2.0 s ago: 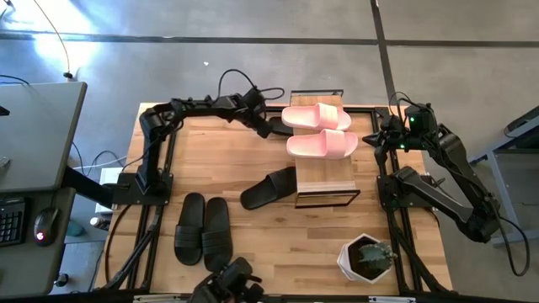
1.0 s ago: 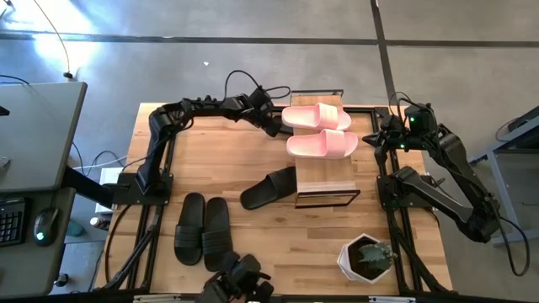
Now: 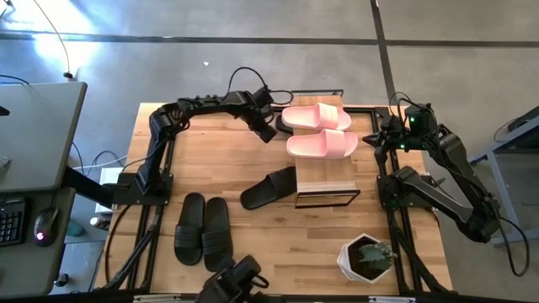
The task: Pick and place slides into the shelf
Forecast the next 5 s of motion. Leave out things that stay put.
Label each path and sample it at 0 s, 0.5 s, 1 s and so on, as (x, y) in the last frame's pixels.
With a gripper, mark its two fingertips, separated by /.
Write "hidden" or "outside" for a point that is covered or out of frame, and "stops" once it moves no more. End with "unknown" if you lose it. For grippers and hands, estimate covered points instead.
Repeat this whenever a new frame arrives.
black slide sandal: (273, 187) (273, 187) (273, 187) (273, 187) (273, 187) (273, 185) (273, 182) (270, 177) (263, 173) (256, 168) (255, 166)
robot's left gripper: (265, 133)/(265, 133) (259, 125)/(259, 125) (257, 158)/(257, 158) (265, 186)/(264, 187) (274, 180)/(268, 186) (279, 180)/(275, 185) (285, 174)/(283, 177) (278, 168)/(278, 168) (260, 162)/(260, 162) (263, 152)/(263, 152) (266, 152)/(266, 152)
robot's right gripper: (363, 140)/(363, 140) (363, 140)/(363, 140) (362, 140)/(362, 140) (363, 140)/(363, 140) (363, 140)/(363, 140) (362, 140)/(362, 140) (362, 140)/(362, 140) (362, 140)/(362, 140) (362, 140)/(362, 140) (361, 133)/(361, 133) (372, 153)/(372, 153)

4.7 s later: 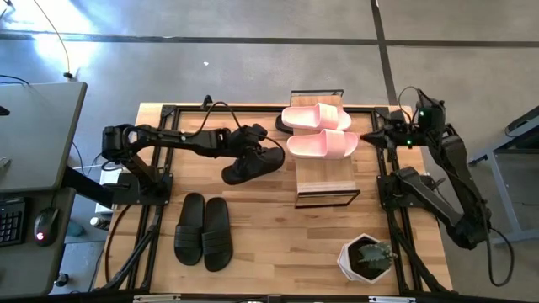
black slide sandal: (253, 166) (255, 166) (257, 167) (259, 168) (259, 168) (267, 169) (270, 158) (271, 151) stops
robot's left gripper: (265, 152)/(265, 152) (267, 152)/(267, 152) (269, 152)/(269, 152) (270, 152)/(270, 152) (270, 154)/(270, 154) (279, 157)/(279, 157) (285, 148)/(285, 148) (283, 141)/(283, 141) (283, 142)/(280, 144) (282, 137)/(277, 142) (267, 129)/(263, 137)
robot's right gripper: (361, 138)/(361, 138) (388, 157)/(388, 157) (389, 147)/(389, 147) (378, 138)/(378, 138) (374, 146)/(374, 146) (391, 150)/(391, 150) (383, 154)/(383, 154) stops

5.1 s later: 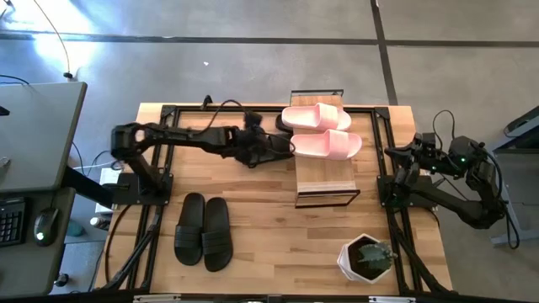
black slide sandal: (272, 149) (272, 149) (275, 148) (278, 146) (286, 145) (297, 143) (298, 143) (300, 143) (303, 143) stops
robot's left gripper: (260, 129)/(257, 137) (230, 155)/(233, 160) (240, 165)/(241, 165) (248, 158)/(248, 158) (257, 150)/(257, 150) (269, 147)/(269, 147) (267, 147)/(267, 147) (266, 137)/(266, 137) (272, 144)/(272, 144) (274, 144)/(274, 144) (269, 148)/(269, 149)
robot's right gripper: (384, 151)/(384, 151) (383, 153)/(383, 153) (383, 156)/(383, 156) (383, 156)/(383, 156) (383, 156)/(383, 156) (383, 156)/(383, 156) (383, 156)/(383, 156) (383, 156)/(383, 156) (383, 156)/(383, 156) (385, 158)/(385, 158) (380, 168)/(380, 168)

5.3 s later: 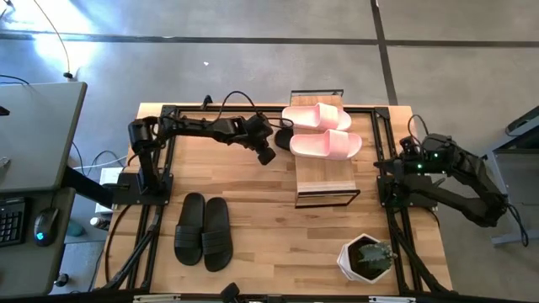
robot's left gripper: (268, 146)/(268, 146) (268, 148)/(268, 148) (259, 136)/(259, 136) (268, 139)/(268, 139) (274, 140)/(274, 140) (276, 142)/(276, 143) (275, 145)/(275, 145) (274, 140)/(274, 140) (276, 141)/(276, 141) (276, 141)/(276, 141) (282, 144)/(282, 144)
robot's right gripper: (374, 165)/(374, 165) (367, 154)/(367, 154) (354, 166)/(354, 166) (350, 176)/(350, 176) (351, 178)/(351, 178) stops

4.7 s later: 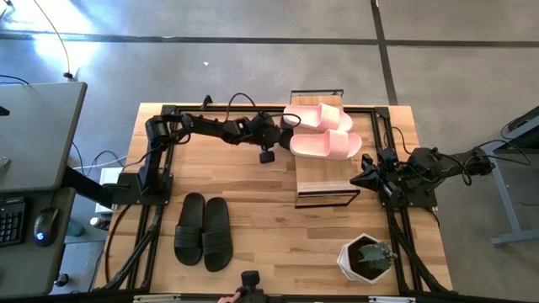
black slide sandal: (217, 235) (217, 235) (217, 235) (217, 235) (217, 235) (217, 235) (217, 235) (217, 235) (217, 237) (224, 244) (236, 233)
robot's left gripper: (278, 141)/(278, 141) (280, 143)/(280, 143) (274, 146)/(274, 146) (265, 173)/(265, 173) (256, 207)/(256, 207) (227, 223)/(227, 223) (212, 226)/(213, 233) (211, 230)/(213, 238) (214, 238)/(215, 246) (220, 243)/(220, 244) (229, 243)/(229, 243)

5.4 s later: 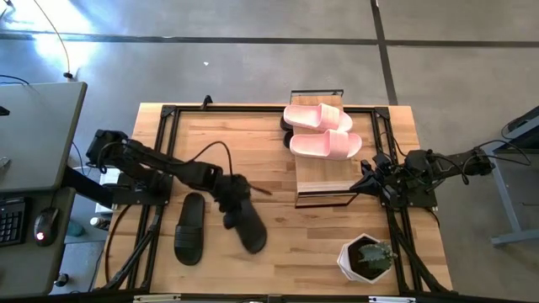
black slide sandal: (246, 221) (255, 172) (256, 168) (255, 167) (256, 167) (258, 161) (262, 154) stops
robot's left gripper: (243, 218)/(243, 218) (255, 168)/(255, 168) (253, 154)/(253, 154) (242, 141)/(242, 141) (241, 145)/(241, 145) (235, 156)/(235, 156) (235, 158)/(235, 158) (237, 148)/(237, 148) (240, 154)/(240, 154) (225, 145)/(225, 145) (228, 145)/(228, 145)

